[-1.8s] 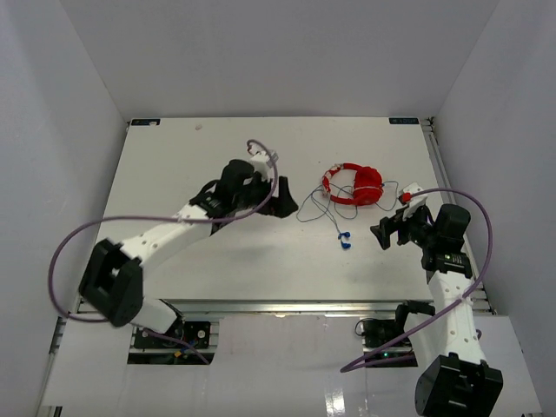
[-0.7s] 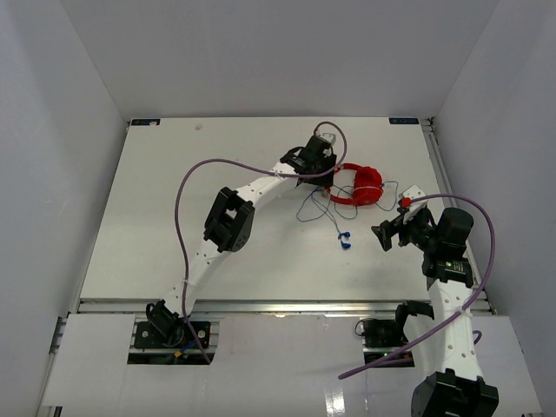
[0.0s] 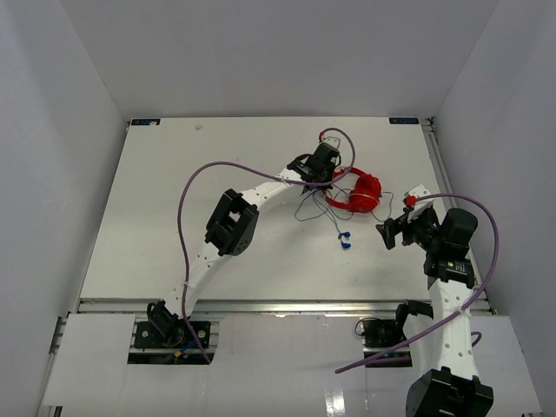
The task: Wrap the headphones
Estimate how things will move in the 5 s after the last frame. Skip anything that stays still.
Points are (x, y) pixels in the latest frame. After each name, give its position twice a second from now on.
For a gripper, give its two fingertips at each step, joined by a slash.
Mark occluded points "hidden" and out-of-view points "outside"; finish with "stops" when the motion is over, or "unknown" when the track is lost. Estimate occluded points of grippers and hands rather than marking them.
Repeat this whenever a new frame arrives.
red headphones: (354, 190) (293, 178) (267, 172) (268, 172) (270, 152) (266, 120) (270, 117) (286, 155) (289, 205) (301, 225) (313, 227)
thin blue cable with earbuds: (335, 211) (330, 213) (321, 210) (319, 210) (318, 203) (314, 194) (312, 194) (316, 200) (320, 200) (323, 194) (332, 198)
robot's left gripper: (323, 182)/(323, 182) (253, 155)/(253, 155) (227, 169)/(227, 169) (232, 173)/(232, 173) (237, 166)/(237, 166) (239, 134)/(239, 134) (225, 128)/(225, 128) (246, 161)/(246, 161) (252, 187)/(252, 187) (281, 207)/(281, 207) (287, 202)/(287, 202)
robot's right gripper: (377, 225)/(402, 209) (361, 243)/(376, 215) (330, 243)/(330, 210) (312, 227)/(313, 196) (296, 220)/(296, 190) (294, 222)/(293, 204) (295, 205)/(295, 205) (337, 169)/(338, 169) (331, 149)/(332, 148) (325, 137)/(325, 137) (344, 142)/(345, 142)

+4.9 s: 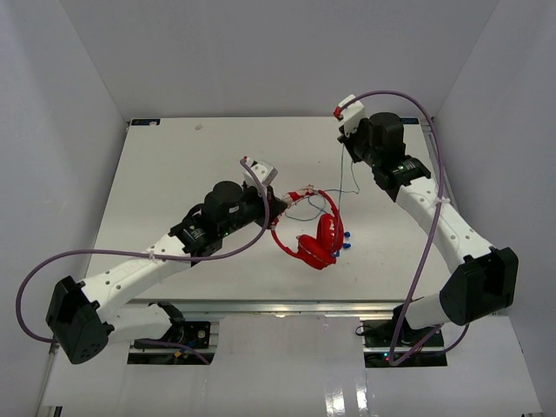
red headphones: (311, 228) (317, 221) (327, 193) (331, 142) (325, 101) (298, 78) (272, 84) (281, 158) (288, 199) (295, 191) (312, 134)
thin blue cable with earbuds: (334, 196) (327, 204) (324, 205) (321, 192) (319, 176) (312, 169) (309, 174) (318, 198) (318, 196) (323, 191) (319, 168)
robot's left gripper: (286, 204)/(286, 204) (294, 199)/(294, 199) (301, 177)/(301, 177) (306, 136)/(306, 136) (286, 107)/(286, 107) (250, 75)/(250, 75) (224, 95)/(224, 95) (242, 153)/(242, 153) (256, 182)/(256, 182) (260, 177)/(260, 177) (290, 124)/(290, 124)
robot's right gripper: (347, 139)/(347, 138) (329, 161)/(329, 161) (311, 179)/(311, 179) (306, 181)/(306, 181) (302, 188)/(302, 188) (300, 206)/(300, 205) (299, 194)/(299, 194) (308, 163)/(308, 162) (328, 131)/(328, 131) (333, 152)/(333, 152) (295, 191)/(295, 190)

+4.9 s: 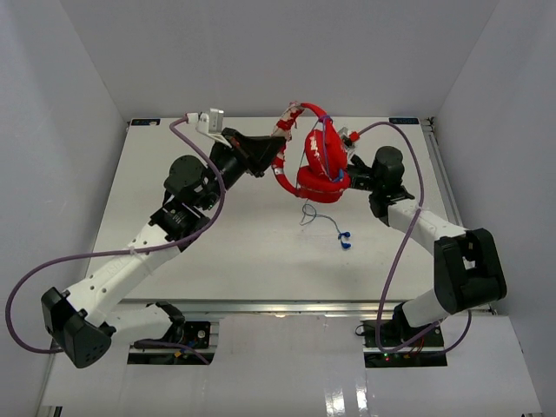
red headphones: (314, 155) (308, 76) (280, 112) (287, 186) (289, 202) (307, 141) (289, 76) (286, 170) (295, 199) (300, 216) (300, 208)
thin blue cable with earbuds: (321, 181) (314, 135) (301, 160) (311, 193) (317, 193) (316, 148) (299, 102) (292, 176) (300, 199) (305, 212) (304, 207)
robot's left gripper: (283, 137)/(283, 137) (271, 77)/(271, 77) (229, 102)/(229, 102) (258, 171)/(258, 171) (258, 171)/(258, 171) (272, 118)/(272, 118) (250, 92)/(250, 92) (251, 154)/(251, 154) (274, 173)/(274, 173) (274, 189)/(274, 189) (270, 198)/(270, 198)
robot's right gripper: (301, 183)/(301, 183) (291, 218)/(291, 217) (293, 199)/(293, 199) (313, 158)/(313, 157) (338, 147)/(338, 147) (306, 178)/(306, 177) (295, 200)/(295, 200) (306, 170)/(306, 170) (320, 169)/(320, 169) (315, 183)/(315, 183) (303, 203)/(304, 203)

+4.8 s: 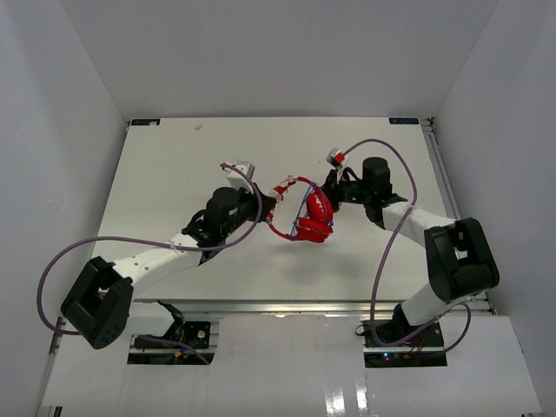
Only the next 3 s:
red headphones: (303, 211) (294, 201) (298, 192) (304, 184) (308, 181) stops
thin blue cable with earbuds: (307, 210) (298, 200) (300, 193) (306, 186) (310, 182) stops
robot's left gripper: (274, 199)/(274, 199) (264, 202)/(264, 202) (269, 197)/(269, 197) (273, 191)/(273, 191) (271, 195)/(295, 189) (261, 185)/(286, 194) (229, 219)/(252, 238)
robot's right gripper: (306, 199)/(306, 199) (302, 204)/(302, 204) (310, 195)/(315, 196) (336, 183)/(346, 186) (354, 185)/(374, 179) (366, 207)/(391, 199) (379, 207)/(406, 204)

